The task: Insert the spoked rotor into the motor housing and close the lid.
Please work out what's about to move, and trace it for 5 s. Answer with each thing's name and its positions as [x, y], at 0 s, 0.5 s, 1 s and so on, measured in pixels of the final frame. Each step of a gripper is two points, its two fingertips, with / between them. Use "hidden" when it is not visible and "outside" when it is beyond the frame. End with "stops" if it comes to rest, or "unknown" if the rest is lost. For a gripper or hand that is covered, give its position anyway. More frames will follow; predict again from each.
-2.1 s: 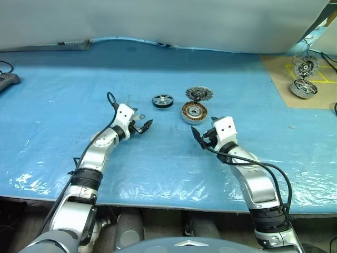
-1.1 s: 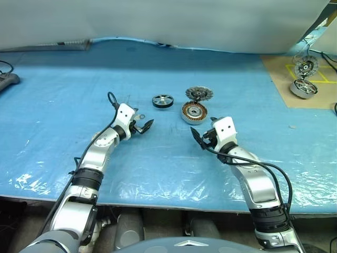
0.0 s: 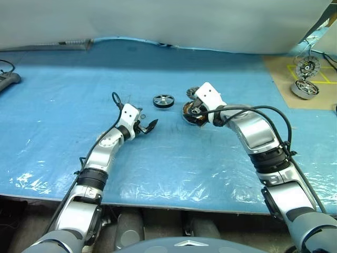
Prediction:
motor housing with copper coils: [194, 113] [195, 114] [195, 115] [188, 120] [176, 136] stops
round finned motor lid: [200, 94] [201, 94] [201, 95] [194, 100] [184, 115] [180, 119] stops
small metal washer: [143, 116] [144, 116] [144, 117] [142, 117] [143, 117] [144, 117] [145, 117] [146, 117] [147, 116] [150, 119] [152, 129]
left gripper: [158, 120]/[142, 109] [159, 119]/[142, 109] [159, 119]/[142, 109] [157, 119]/[140, 109] [156, 119]/[140, 109] [156, 120]/[140, 110] [156, 120]/[141, 110] [156, 119]/[143, 111] [156, 119]/[144, 111] [152, 120]/[148, 117] [153, 132]/[151, 127]
right gripper: [183, 115]/[194, 101] [185, 119]/[193, 105] [187, 121]/[192, 108] [180, 127]/[185, 113] [166, 143]/[173, 128] [158, 147]/[167, 126] [164, 147]/[177, 129] [174, 149]/[189, 134] [183, 152]/[201, 139] [188, 151]/[206, 139] [191, 153]/[210, 141]

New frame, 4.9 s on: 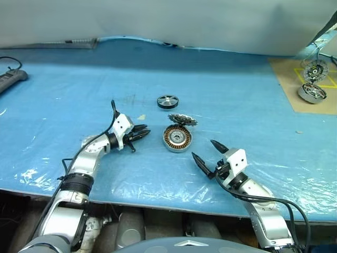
small metal washer: [149, 128] [166, 133] [180, 136] [180, 136] [176, 137] stops
left gripper: [150, 131]/[147, 126] [166, 137]/[166, 130] [179, 139]/[179, 133] [180, 138]/[179, 132] [179, 144]/[177, 128] [165, 138]/[163, 134] [159, 137]/[158, 135] stops
right gripper: [192, 152]/[211, 140] [190, 157]/[208, 143] [190, 155]/[209, 142] [190, 152]/[208, 140] [190, 154]/[209, 141] [195, 135]/[202, 130] [183, 135]/[184, 133] [174, 137]/[176, 135] [174, 137]/[175, 135] [173, 139]/[174, 137] [174, 136]/[176, 134]

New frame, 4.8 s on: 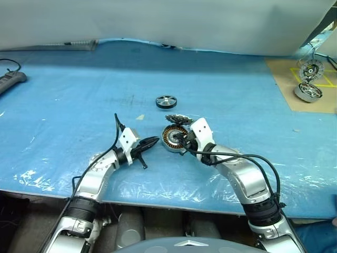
left gripper: [159, 139]/[157, 137] [157, 133]/[155, 132] [154, 116]/[152, 114] [156, 104]/[155, 101] [162, 101]/[157, 95] [166, 100]/[157, 91] [166, 105]/[158, 96] [164, 113]/[156, 104] [160, 124]/[152, 114] [157, 134]/[148, 124] [157, 136]/[147, 126]
right gripper: [173, 137]/[175, 135] [176, 134]/[178, 132] [192, 143]/[194, 141] [200, 147]/[202, 145] [198, 143]/[202, 141] [196, 141]/[204, 137] [201, 138]/[209, 135] [197, 129]/[205, 126] [189, 116]/[195, 112] [180, 103]/[185, 98] [171, 102]/[176, 96]

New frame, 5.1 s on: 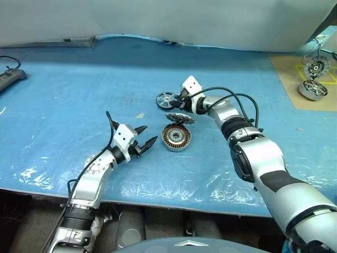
spoked rotor: [167, 101] [167, 101] [166, 101] [166, 101] [176, 99] [201, 104] [219, 119] [211, 138] [188, 142] [176, 137] [177, 134]
left gripper: [157, 137]/[147, 126] [158, 137]/[147, 127] [158, 137]/[147, 126] [158, 136]/[147, 126] [159, 135]/[148, 125] [161, 140]/[152, 129] [165, 146]/[157, 133] [167, 148]/[160, 135] [167, 148]/[159, 135] [166, 147]/[157, 135] [165, 148]/[156, 136]
right gripper: [170, 102]/[174, 96] [172, 104]/[176, 98] [174, 105]/[176, 101] [173, 105]/[175, 101] [183, 104]/[184, 101] [207, 110]/[209, 107] [226, 126]/[227, 124] [220, 145]/[221, 142] [197, 148]/[198, 145] [184, 141]/[185, 139] [185, 138]/[185, 136]

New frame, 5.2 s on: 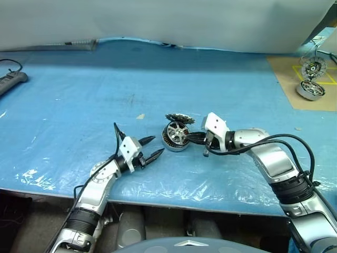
round finned motor lid: [180, 119] [180, 117] [180, 118] [178, 118] [177, 119] [174, 128] [173, 129] [175, 121] [177, 113] [177, 117] [178, 117]
right gripper: [185, 138]/[186, 135] [189, 138]/[190, 135] [194, 138]/[195, 135] [198, 114]/[199, 111] [180, 104]/[182, 102] [165, 123]/[166, 121] [169, 136]/[173, 131] [179, 140]/[188, 130] [189, 144]/[203, 129] [195, 136]/[205, 126] [195, 113]/[199, 109]

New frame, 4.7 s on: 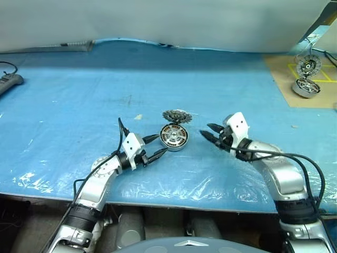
round finned motor lid: [177, 116] [178, 117] [177, 123] [175, 131] [174, 134] stops
left gripper: [167, 149]/[159, 135] [167, 148]/[158, 135] [165, 148]/[157, 136] [162, 148]/[154, 137] [159, 147]/[150, 135] [158, 145]/[150, 133] [160, 142]/[151, 132] [160, 142]/[151, 131] [160, 142]/[151, 131] [158, 142]/[149, 131] [157, 142]/[148, 132]
right gripper: [200, 131]/[207, 124] [192, 101]/[194, 98] [181, 113]/[182, 112] [177, 131]/[178, 129] [174, 132]/[181, 125] [160, 135]/[175, 121] [166, 136]/[179, 123] [166, 136]/[178, 124] stops

